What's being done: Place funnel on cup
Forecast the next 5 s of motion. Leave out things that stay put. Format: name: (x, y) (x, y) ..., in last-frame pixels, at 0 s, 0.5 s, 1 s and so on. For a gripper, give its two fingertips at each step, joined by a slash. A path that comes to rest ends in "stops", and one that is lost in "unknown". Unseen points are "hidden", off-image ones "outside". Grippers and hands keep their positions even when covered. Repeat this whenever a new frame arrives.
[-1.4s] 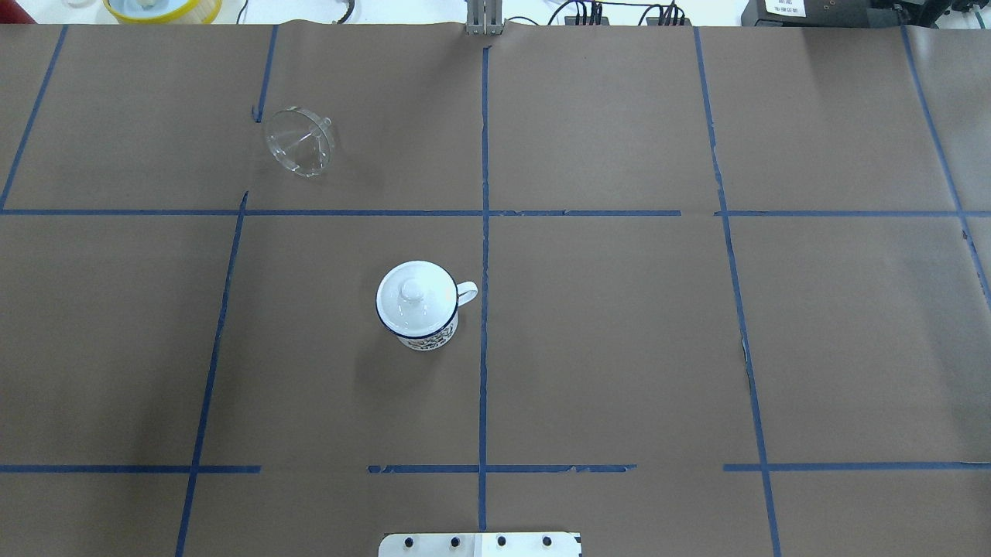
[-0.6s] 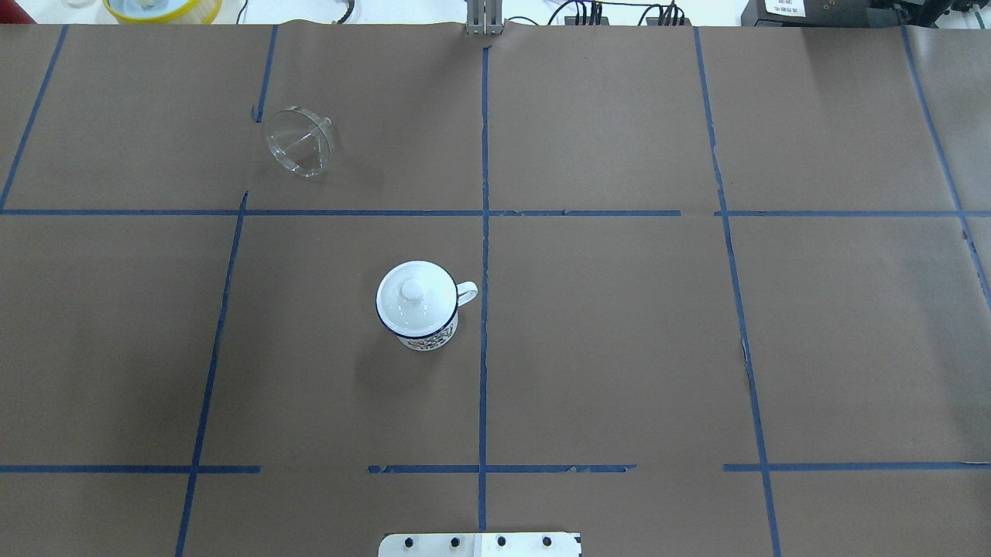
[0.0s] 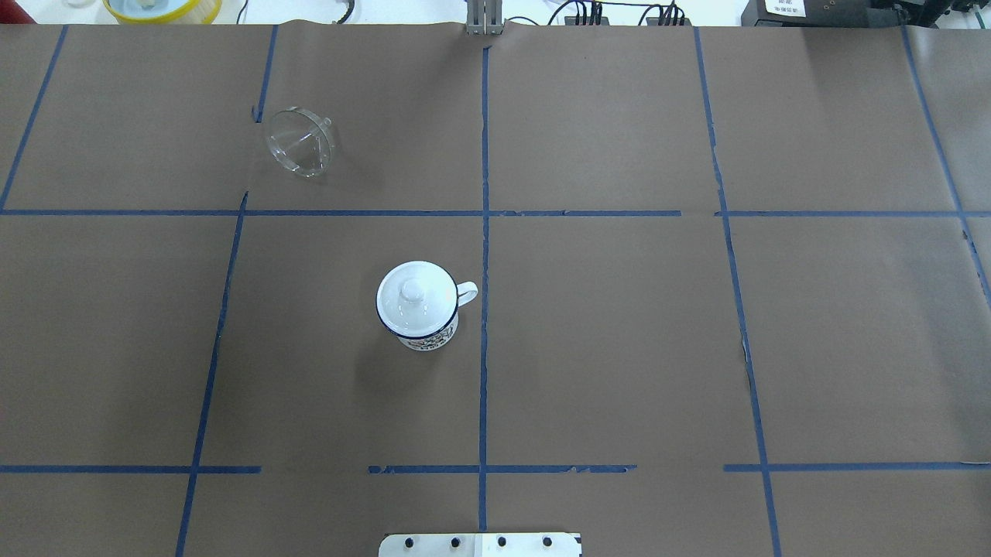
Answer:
white lid with knob: (417, 297) (417, 297) (417, 297) (417, 297) (417, 297) (417, 297) (417, 297) (417, 297) (417, 297) (416, 297) (387, 296)
robot's left gripper: outside (133, 120)/(189, 118) (272, 172)/(338, 162) (375, 249)/(442, 234) (381, 274)/(447, 262) (385, 290)/(450, 278) (385, 292)/(450, 281) (380, 293)/(445, 283) (397, 293)/(435, 287) (407, 292)/(431, 288) (380, 276)/(406, 273)

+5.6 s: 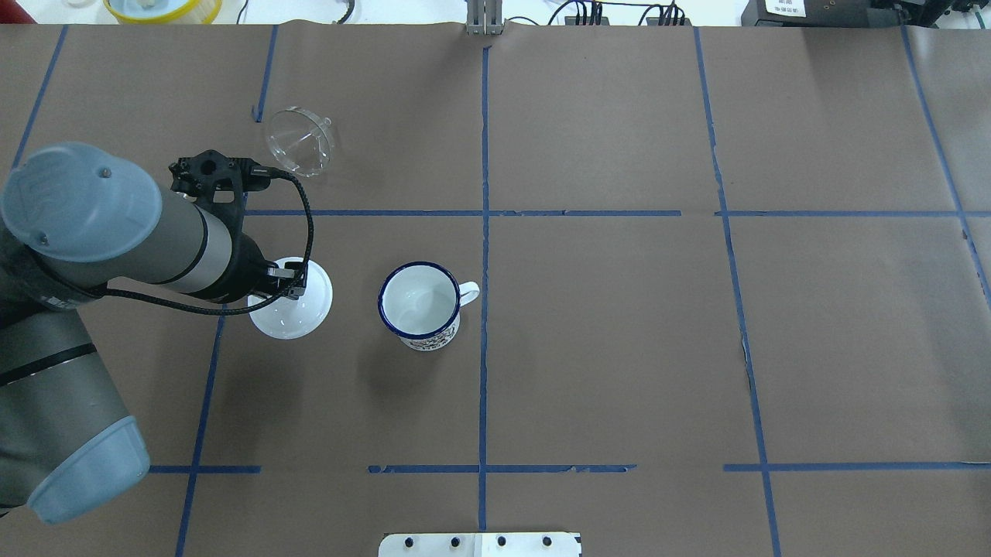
robot's left gripper: (274, 291)/(299, 291) (284, 295)/(307, 295) (284, 298)/(306, 298) (287, 298)/(309, 299) (283, 297)/(313, 297) (262, 233)/(322, 218) (286, 189)/(313, 137) (294, 163)/(302, 108) (295, 131)/(299, 81) (301, 120)/(303, 88) (311, 94)/(312, 92)

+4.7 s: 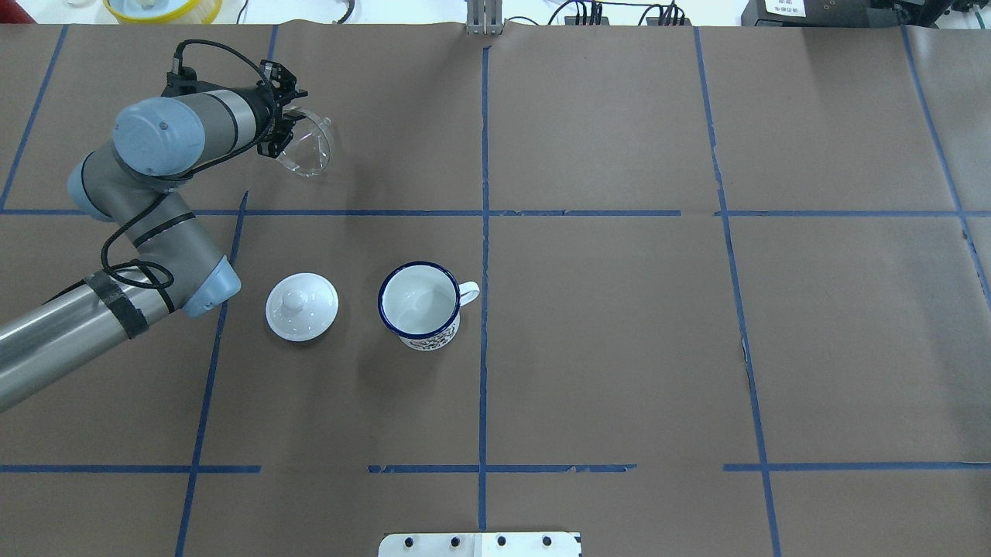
clear glass funnel: (300, 141) (318, 121) (345, 150) (377, 208) (398, 248) (403, 251) hidden (417, 285) (418, 291) stops
robot's left gripper: (304, 108)/(305, 95) (321, 84)/(321, 82) (357, 99)/(357, 96) (417, 191)/(419, 189) (436, 221)/(438, 219) (433, 231)/(435, 230) (447, 262)/(450, 261) (459, 284)/(461, 283) (453, 282)/(455, 281) (453, 282)/(456, 281) (440, 286)/(466, 275)

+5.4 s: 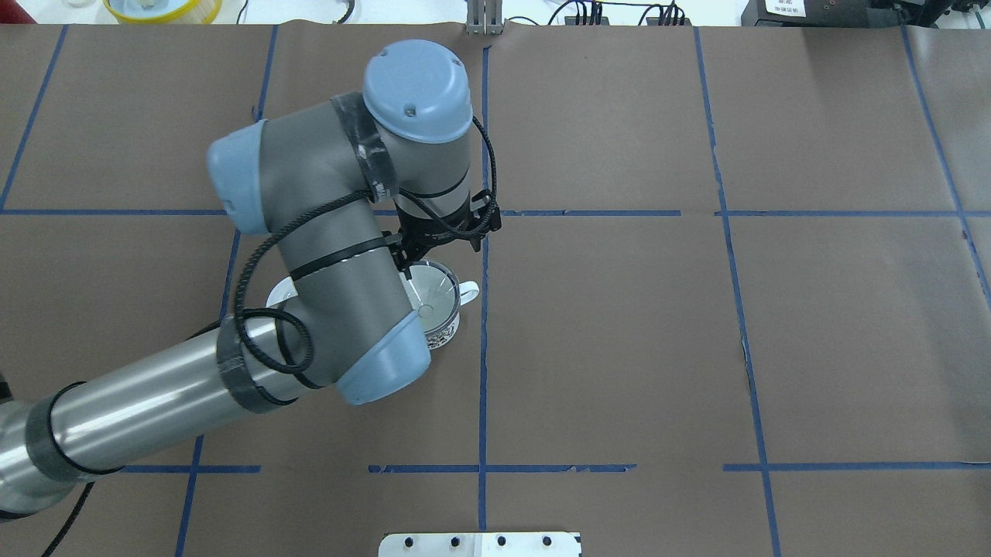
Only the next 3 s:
robot's left gripper: (408, 271)/(471, 246) (261, 187)/(335, 179) outside/(34, 126) outside outside outside outside

